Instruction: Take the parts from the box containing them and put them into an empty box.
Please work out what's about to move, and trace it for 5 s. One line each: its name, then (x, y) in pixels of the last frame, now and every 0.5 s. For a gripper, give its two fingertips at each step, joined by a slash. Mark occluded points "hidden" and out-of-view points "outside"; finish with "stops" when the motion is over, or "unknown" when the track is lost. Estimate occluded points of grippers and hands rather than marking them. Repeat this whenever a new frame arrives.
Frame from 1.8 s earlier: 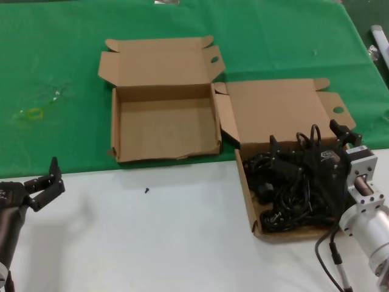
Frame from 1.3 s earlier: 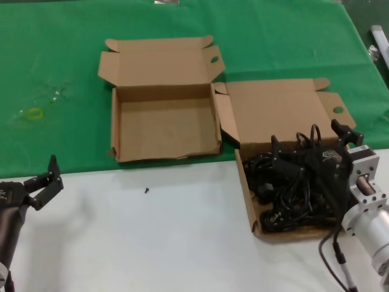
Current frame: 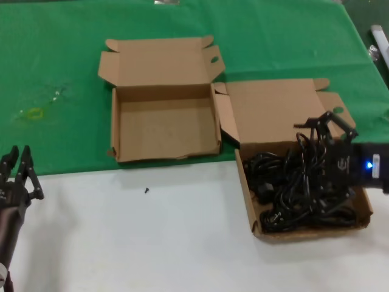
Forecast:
black bundled power cord: (299, 177) (299, 177) (299, 177) (299, 177) (299, 177) (299, 170) (298, 153) (278, 136) (235, 128) (185, 123) (168, 117)
robot's right gripper: (295, 192)/(299, 127) (317, 194)/(302, 136) (317, 185)/(298, 133) (315, 189)/(297, 143) (310, 183)/(298, 156) (306, 176)/(300, 163) (310, 157)/(307, 149) (289, 138)/(287, 129) (241, 133)/(239, 124) (196, 124)/(194, 116) (173, 116)/(171, 108)

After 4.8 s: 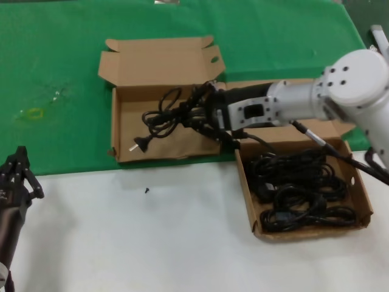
black bundled power cord: (171, 117) (163, 116) (166, 121) (171, 129) stops
robot's left gripper: (21, 151)/(25, 151) (21, 151)/(25, 151) (21, 151)/(25, 151) (21, 151)/(25, 151) (18, 152)/(29, 151) (10, 153)/(36, 152) outside/(49, 155) outside/(54, 158) stops
robot's right gripper: (180, 120)/(178, 111) (171, 118)/(169, 110) (174, 121)/(171, 109) (175, 119)/(172, 92) (180, 130)/(180, 82) (187, 136)/(202, 84) (201, 138)/(232, 91) (224, 138)/(269, 102) (257, 139)/(311, 117) (274, 139)/(332, 124) (274, 139)/(332, 124)

